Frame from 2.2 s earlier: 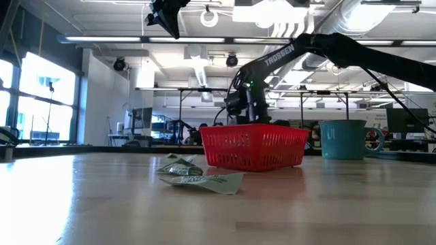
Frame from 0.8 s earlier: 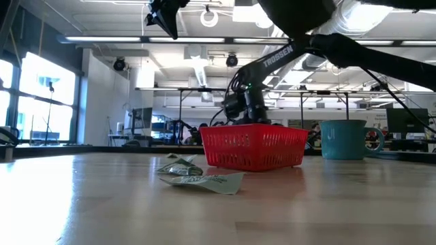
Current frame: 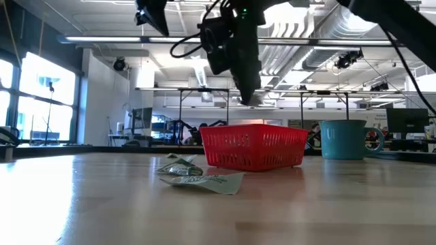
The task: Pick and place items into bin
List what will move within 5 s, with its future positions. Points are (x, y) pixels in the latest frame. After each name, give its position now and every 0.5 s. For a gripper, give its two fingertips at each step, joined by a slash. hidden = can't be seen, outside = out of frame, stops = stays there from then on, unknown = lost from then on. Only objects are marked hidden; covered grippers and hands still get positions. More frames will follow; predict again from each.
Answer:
robot's left gripper: (169, 36)/(169, 36) (138, 70)/(140, 67) (174, 88)/(174, 84) (208, 143)/(206, 145) (224, 162)/(225, 163) (213, 121)/(213, 121) (244, 96)/(242, 91) (216, 99)/(213, 93) (175, 133)/(185, 129) (169, 157)/(180, 155) (170, 157)/(180, 156)
robot's right gripper: (246, 102)/(246, 102) (265, 131)/(265, 133) (267, 69)/(272, 68) (311, 32)/(321, 35) (340, 58)/(351, 58) (344, 59)/(356, 60) (324, 59)/(335, 61) (330, 56)/(340, 60) (327, 58)/(338, 60) (304, 19)/(319, 38) outside

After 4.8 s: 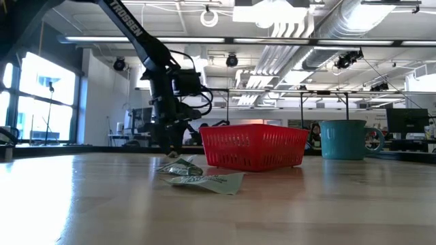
pale green wrapper: (174, 155) (174, 155) (174, 155) (174, 154) (174, 154) (178, 145) (210, 117) (235, 99) (234, 114) hidden hidden
robot's left gripper: (170, 157)/(179, 156) (171, 158)/(180, 156) (170, 158)/(180, 156) (172, 157)/(181, 156) (175, 155)/(177, 155) (182, 146)/(182, 146) (204, 121)/(204, 121) (240, 100)/(240, 99) (239, 118)/(240, 116) (247, 116)/(253, 108) (166, 111)/(175, 96)
robot's right gripper: outside outside/(285, 8) outside/(309, 33) (348, 33)/(328, 64) (347, 73)/(334, 100) (374, 38)/(348, 72) (374, 25)/(347, 59) (373, 29)/(347, 63) (362, 49)/(339, 69) stops

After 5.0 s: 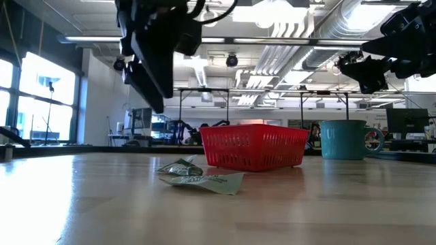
green and white wrapper: (176, 165) (173, 163) (160, 148) (238, 117) hidden hidden hidden hidden hidden hidden hidden
shiny green wrapper: (183, 169) (183, 169) (183, 169) (183, 169) (183, 169) (183, 169) (176, 167) (154, 135) hidden hidden hidden
robot's left gripper: (163, 113)/(172, 98) (172, 160)/(193, 157) (163, 159)/(163, 159) (255, 86)/(260, 80) (203, 103)/(207, 87) (192, 141)/(168, 142) (182, 179)/(165, 183) (168, 135)/(166, 135) (260, 106)/(261, 103) (208, 102)/(201, 92) (199, 124)/(173, 113)

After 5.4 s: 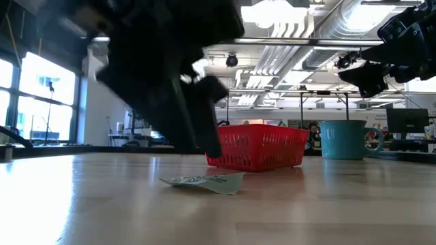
robot's left gripper: (213, 153)/(183, 146) (219, 182)/(211, 185) (201, 121)/(200, 121) (254, 107)/(255, 106) (235, 106)/(242, 95) (256, 53)/(259, 36) (183, 23)/outside (126, 65)/(126, 50) (120, 74)/(115, 59) (115, 65)/(106, 50) (111, 54)/(95, 37)

